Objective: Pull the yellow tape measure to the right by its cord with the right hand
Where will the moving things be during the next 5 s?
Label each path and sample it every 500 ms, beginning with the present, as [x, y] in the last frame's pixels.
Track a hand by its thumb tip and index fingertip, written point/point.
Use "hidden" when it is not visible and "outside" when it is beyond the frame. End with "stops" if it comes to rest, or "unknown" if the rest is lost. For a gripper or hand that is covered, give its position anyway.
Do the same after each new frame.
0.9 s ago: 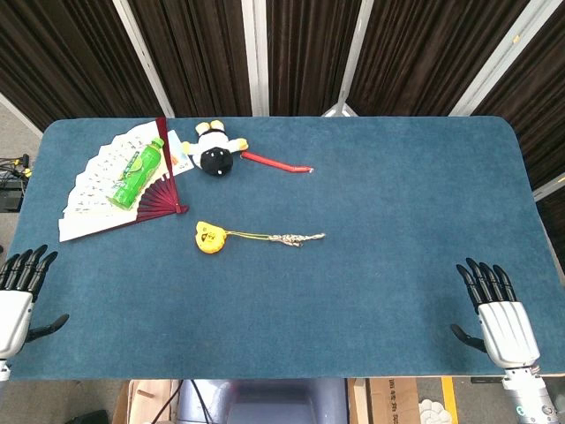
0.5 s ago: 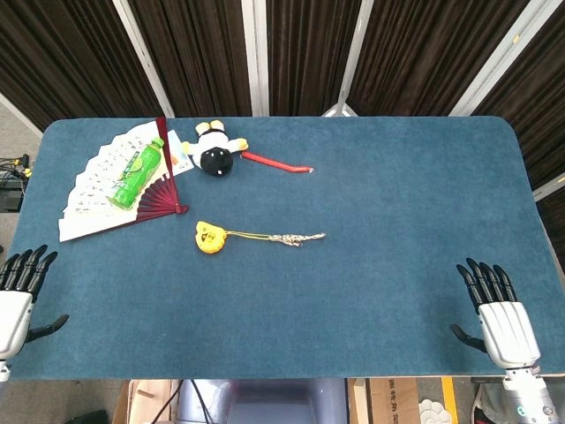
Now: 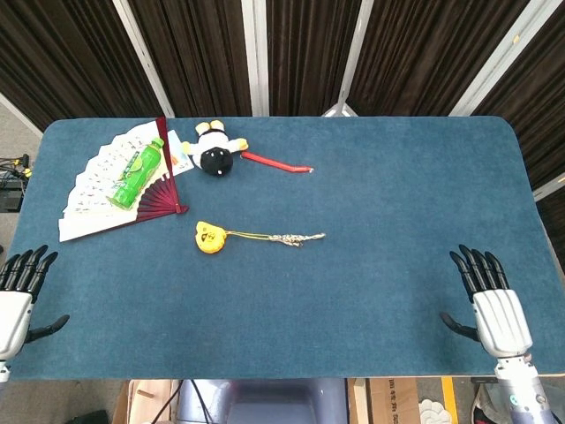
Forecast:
yellow tape measure: [211, 238] [211, 238] [211, 238] [211, 238] [211, 238] [211, 238] [211, 238] [211, 238] [211, 238] [213, 238] [228, 244]
right robot hand: [441, 313]/[451, 253] [377, 277]/[377, 246] [330, 258]/[327, 240] [316, 246]/[315, 236] [318, 241]/[317, 234] [317, 238]/[316, 233] [318, 238]/[317, 233] [319, 238]/[319, 234] [320, 237]/[320, 234] [324, 236]/[323, 232] [343, 238]/[343, 234]

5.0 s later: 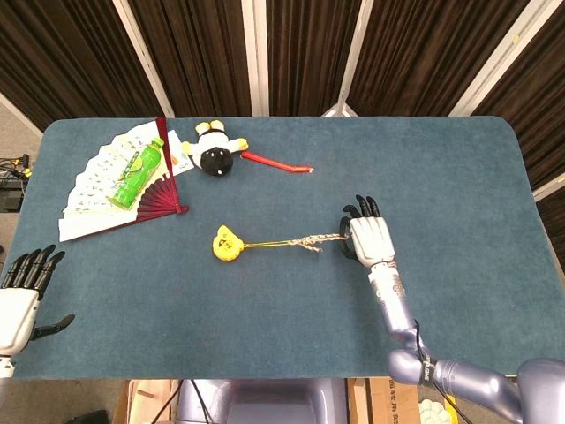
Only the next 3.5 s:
yellow tape measure: [228, 244] [261, 256] [312, 261] [356, 251] [391, 240] [403, 236] stops
right robot hand: [343, 238]/[343, 234] [375, 229]/[375, 225] [415, 207]/[417, 203] [457, 190]/[460, 187] [493, 179]/[496, 176] [499, 185]/[505, 173] [476, 218]/[491, 172] [459, 279]/[465, 229]

